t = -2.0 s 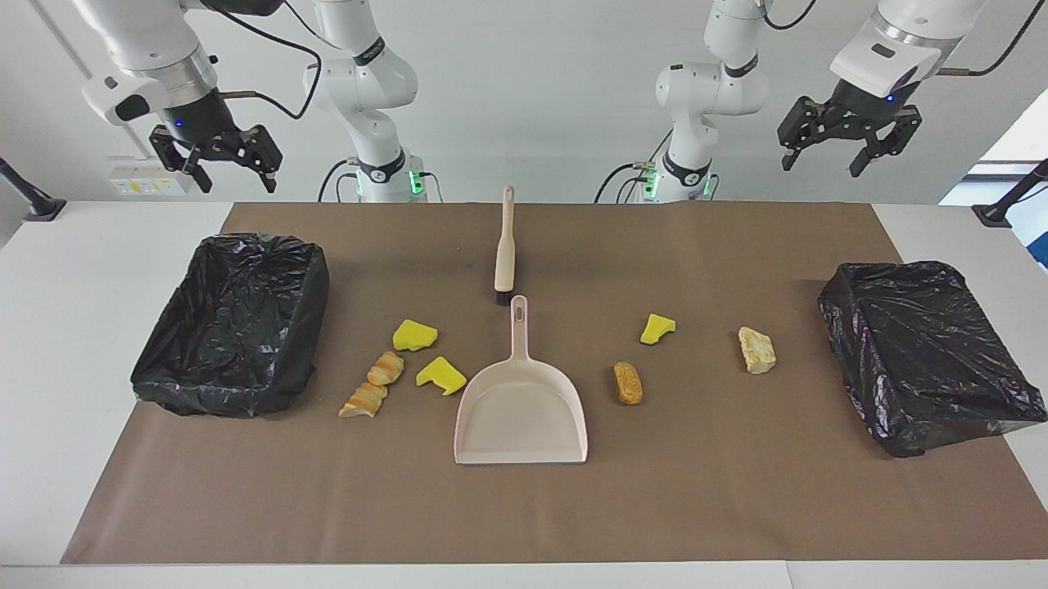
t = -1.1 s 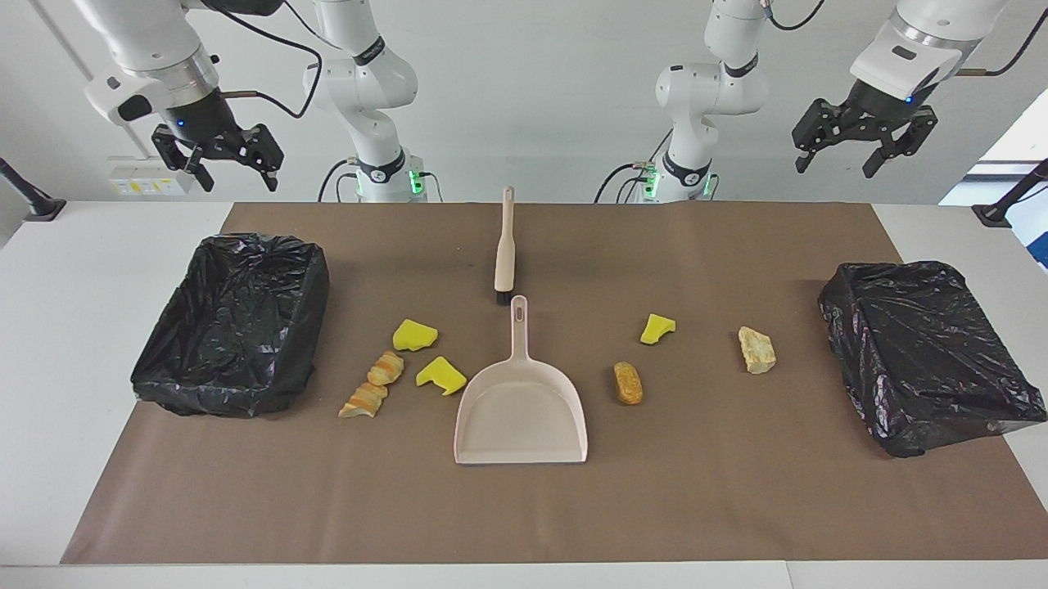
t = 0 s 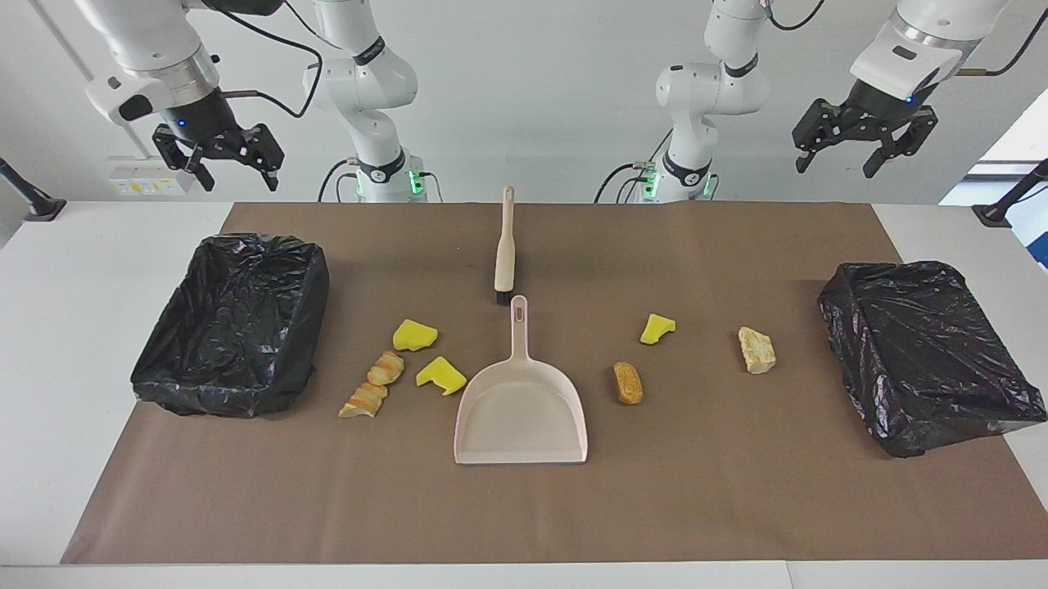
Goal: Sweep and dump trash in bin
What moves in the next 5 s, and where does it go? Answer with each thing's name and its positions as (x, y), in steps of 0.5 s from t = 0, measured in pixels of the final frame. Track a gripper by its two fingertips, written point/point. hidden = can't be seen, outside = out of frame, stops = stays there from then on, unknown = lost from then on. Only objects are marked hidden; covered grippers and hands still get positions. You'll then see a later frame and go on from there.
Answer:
beige hand brush: (504, 250) (504, 250) (504, 250) (504, 250) (504, 250) (504, 250) (508, 250) (525, 248) (595, 251) (705, 270) (775, 300)
robot's left gripper: (804, 168)/(867, 172) (801, 168)/(864, 172) (766, 162)/(829, 169) (663, 174)/(718, 182) (553, 203)/(599, 209) (490, 217)/(529, 222) (491, 220)/(519, 224) (512, 219)/(522, 220) (576, 206)/(587, 204) (667, 230)/(678, 225) (743, 266)/(753, 259)
robot's right gripper: (213, 187)/(272, 188) (213, 187)/(272, 188) (213, 187)/(272, 187) (213, 187)/(272, 188) (228, 195)/(286, 194) (277, 232)/(333, 233) (384, 295)/(436, 300) (458, 317)/(507, 322) (494, 332)/(541, 333) (494, 330)/(541, 331) (500, 318)/(546, 318)

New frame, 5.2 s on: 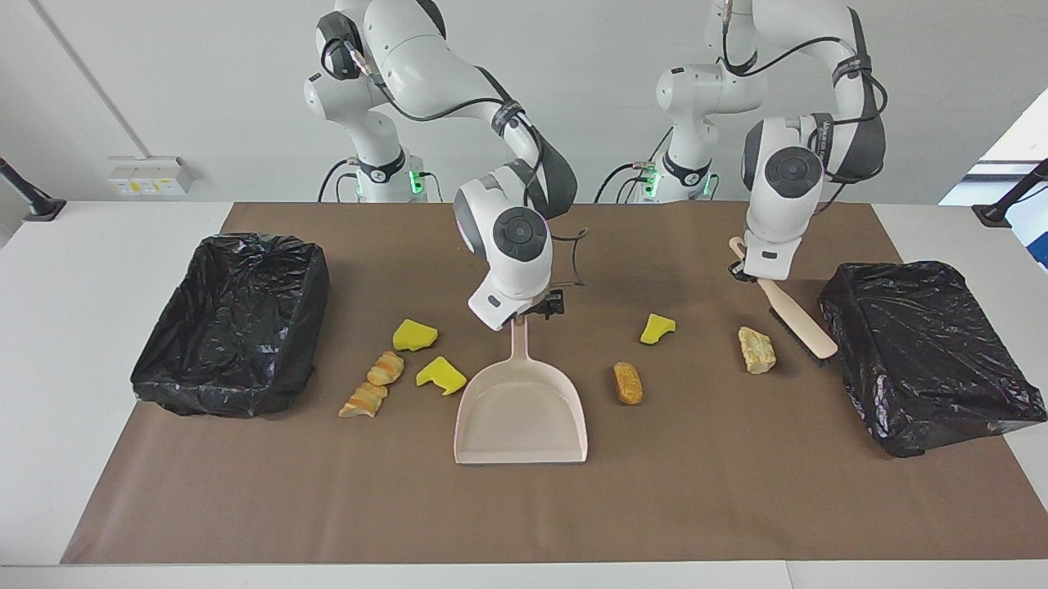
pink dustpan: (521, 404) (521, 404) (520, 404) (521, 400) (527, 381) (526, 349) (532, 337) (541, 331) stops
beige hand brush: (791, 311) (766, 332) (723, 334) (697, 326) (711, 307) (709, 301) (695, 313) (674, 320) (614, 304) (603, 299) (637, 327)
yellow sponge piece: (657, 329) (657, 329) (655, 328) (650, 327) (650, 327) (650, 327) (650, 327) (635, 326) (565, 314) (534, 312) (530, 315)
pale bread chunk: (757, 350) (744, 350) (699, 347) (670, 344) (670, 344) (670, 344) (670, 344) (651, 342) (593, 329) (577, 325) (583, 330)
robot's left gripper: (753, 280)/(764, 274) (742, 295)/(753, 291) (698, 293)/(710, 291) (690, 283)/(702, 283) (694, 261)/(706, 259) (674, 265)/(684, 259) (667, 276)/(678, 272) (662, 280)/(674, 280) (612, 265)/(623, 267) (588, 247)/(600, 249) (650, 284)/(663, 286)
robot's right gripper: (500, 317)/(544, 317) (500, 325)/(537, 325) (506, 324)/(534, 324) (510, 325)/(525, 324) (480, 311)/(495, 304) (450, 303)/(459, 292) (453, 304)/(460, 293) (466, 301)/(471, 289) stops

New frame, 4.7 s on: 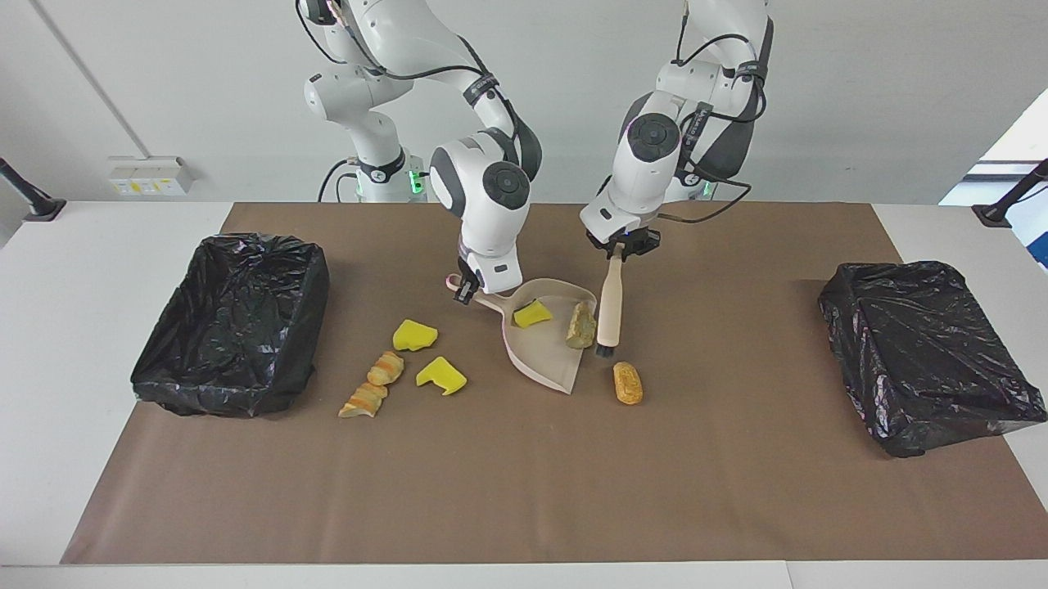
pink dustpan: (544, 329) (540, 332) (539, 335) (539, 335) (539, 335) (539, 335) (520, 341) (425, 327) (295, 297) (194, 274) (155, 271)
beige hand brush: (611, 299) (659, 351) (656, 365) (595, 330) (590, 315) (622, 310) (643, 285) (585, 256) (543, 237) (534, 233) (533, 232)
yellow sponge piece: (530, 314) (530, 316) (530, 318) (530, 319) (522, 328) (522, 329) (501, 332) (403, 315) (275, 284) (174, 261) (145, 260)
pale bread chunk: (581, 326) (585, 333) (586, 337) (573, 312) (555, 308) (555, 308) (542, 313) (456, 299) (331, 268) (233, 247) (198, 246)
golden brown bread roll: (627, 383) (627, 383) (618, 375) (568, 340) (544, 334) (544, 334) (523, 340) (426, 325) (297, 294) (197, 272) (175, 274)
robot's left gripper: (611, 258)/(623, 260) (676, 310)/(690, 313) (677, 326)/(689, 331) (615, 287)/(625, 293) (592, 278)/(603, 282) (623, 264)/(635, 266) (633, 240)/(645, 240) (570, 222)/(581, 221) (530, 202)/(541, 202) (523, 205)/(533, 204) (515, 216)/(555, 217)
robot's right gripper: (464, 301)/(470, 289) (464, 300)/(471, 289) (463, 300)/(471, 289) (463, 301)/(470, 291) (463, 301)/(470, 291) (463, 301)/(470, 291) (445, 300)/(454, 289) (352, 278)/(366, 268) (214, 247)/(229, 236) (96, 218)/(112, 207) (42, 215)/(57, 204)

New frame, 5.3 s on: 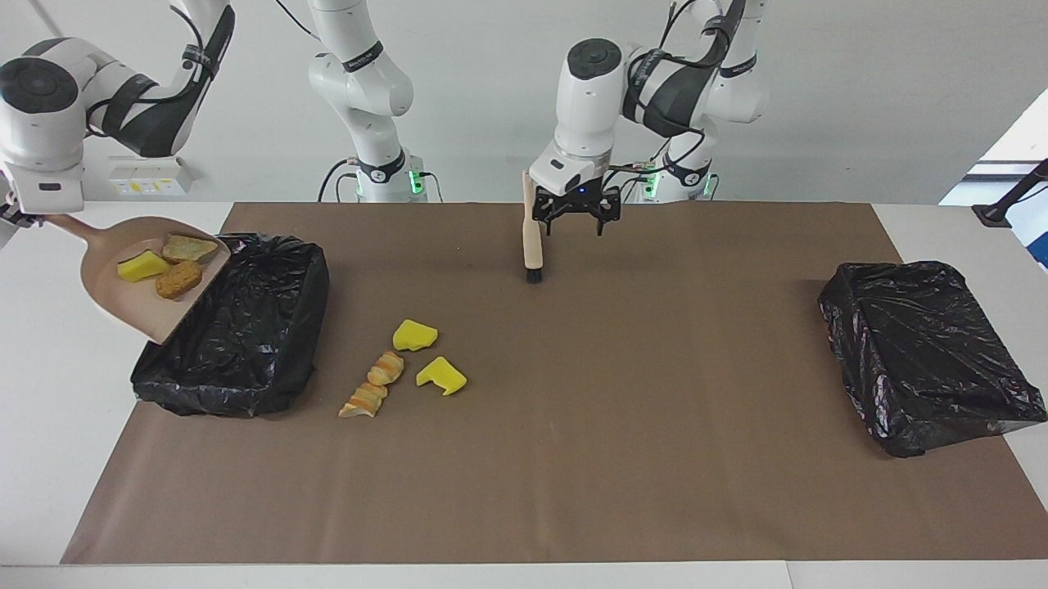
pink dustpan: (144, 273) (145, 275) (147, 278) (144, 273) (141, 269) (142, 276) (154, 273) (254, 319) (394, 350) (497, 368) (535, 393)
yellow sponge piece: (142, 265) (148, 272) (184, 294) (238, 323) (240, 325) (241, 327) (241, 327) hidden (241, 327) stops
pale bread chunk: (188, 249) (187, 251) (188, 256) (187, 255) (200, 263) (222, 304) (205, 319) hidden (205, 319) stops
golden brown bread roll: (178, 280) (184, 282) (217, 296) (266, 311) (270, 311) (270, 311) (270, 311) hidden (270, 311) stops
robot's left gripper: (549, 232)/(596, 232) (660, 218)/(716, 221) (731, 177)/(791, 182) (756, 176)/(815, 180) (757, 179)/(816, 183) (757, 181)/(817, 185) (761, 182)/(820, 185) (786, 182)/(845, 185) (791, 181)/(850, 185) stops
robot's right gripper: (34, 222)/(48, 210) (27, 226)/(40, 213) (26, 234)/(37, 221) (23, 232)/(34, 218) (23, 229)/(33, 214) (14, 221)/(27, 207) (43, 195)/(64, 184) (204, 225)/(225, 220) (381, 260)/(399, 259) (494, 283)/(511, 284) (534, 313)/(550, 314)

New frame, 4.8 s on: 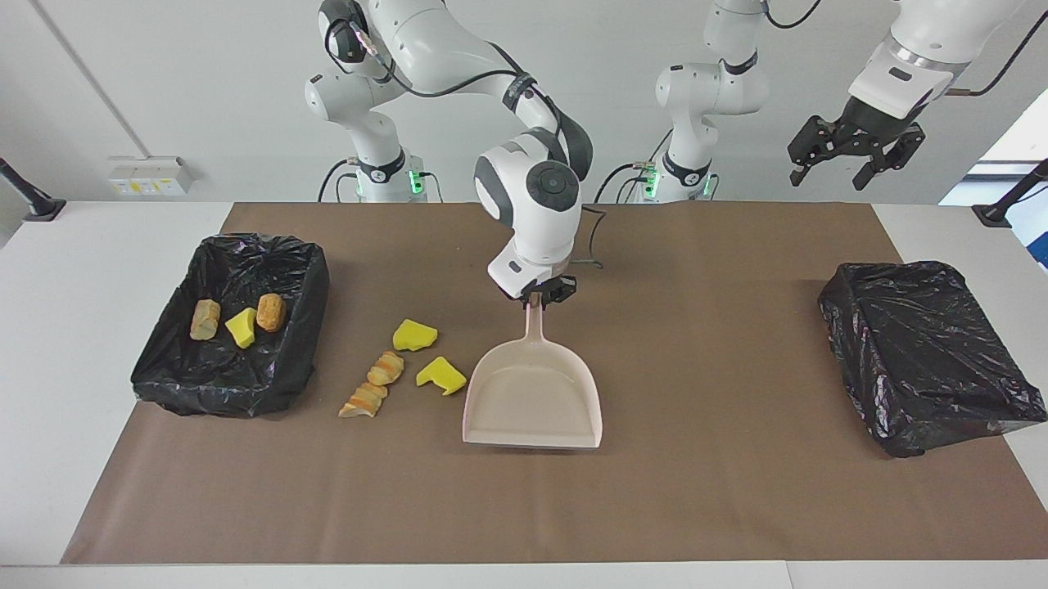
pink dustpan: (532, 388) (540, 402) (545, 407) (545, 409) (545, 409) (545, 409) (545, 409) (545, 409) (541, 410) (552, 395) (557, 377)
beige hand brush: hidden hidden hidden hidden (532, 231) (532, 231) (532, 231) (531, 234) (530, 237) (522, 231) (483, 231)
robot's left gripper: (798, 182)/(857, 185) (795, 182)/(854, 185) (795, 186)/(855, 190) (789, 194)/(850, 200) (706, 266)/(765, 274) (601, 314)/(653, 323) (537, 332)/(584, 339) (525, 343)/(569, 348) (540, 348)/(555, 350) (569, 329)/(584, 335) (603, 325)/(613, 336)
robot's right gripper: (525, 306)/(540, 307) (539, 320)/(555, 321) (538, 327)/(554, 328) (520, 310)/(565, 310) (506, 237)/(552, 237) (508, 194)/(548, 191) (505, 190)/(543, 187) (512, 191)/(548, 190) (519, 194)/(540, 193) (523, 193)/(533, 193) (482, 179)/(494, 180)

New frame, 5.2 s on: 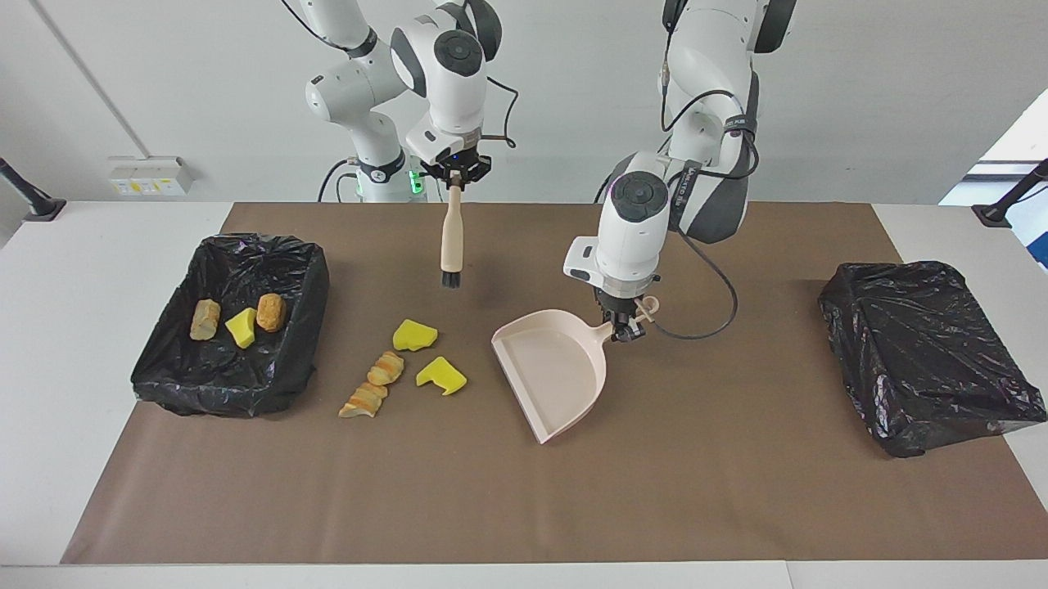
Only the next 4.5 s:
pink dustpan: (557, 368) (551, 352) (541, 339) (537, 337) (537, 331) (537, 328) (538, 322) stops
beige hand brush: (452, 234) (399, 301) (344, 374) (382, 364) (463, 327) (478, 299) (452, 287) (420, 279) (455, 274) (496, 270)
yellow sponge piece: (414, 335) (414, 335) (414, 335) (419, 328) (433, 309) (436, 306) (436, 306) (437, 306) (479, 300) (523, 292)
notched yellow sponge piece: (440, 375) (440, 375) (440, 375) (440, 375) (512, 358) (537, 353) stops
croissant piece: (387, 368) (387, 368) (387, 368) (403, 353) (459, 317) (473, 307) (474, 303) (475, 299) (504, 305) (542, 306)
croissant piece: (364, 401) (364, 401) (365, 401) (393, 387) (481, 349) (515, 333) (520, 325) (521, 318) (535, 318) (553, 325)
robot's left gripper: (608, 325)/(616, 338) (600, 311)/(606, 324) (590, 307)/(596, 320) (587, 304)/(593, 317) (585, 297)/(591, 309) (587, 296)/(593, 307) stops
robot's right gripper: (449, 188)/(460, 189) (348, 260)/(361, 259) (328, 316)/(341, 315) (364, 310)/(377, 308) (450, 277)/(462, 275) (477, 251)/(488, 248) (391, 228)/(404, 227) (388, 223)/(399, 222) (454, 229)/(464, 227) (498, 219)/(508, 217)

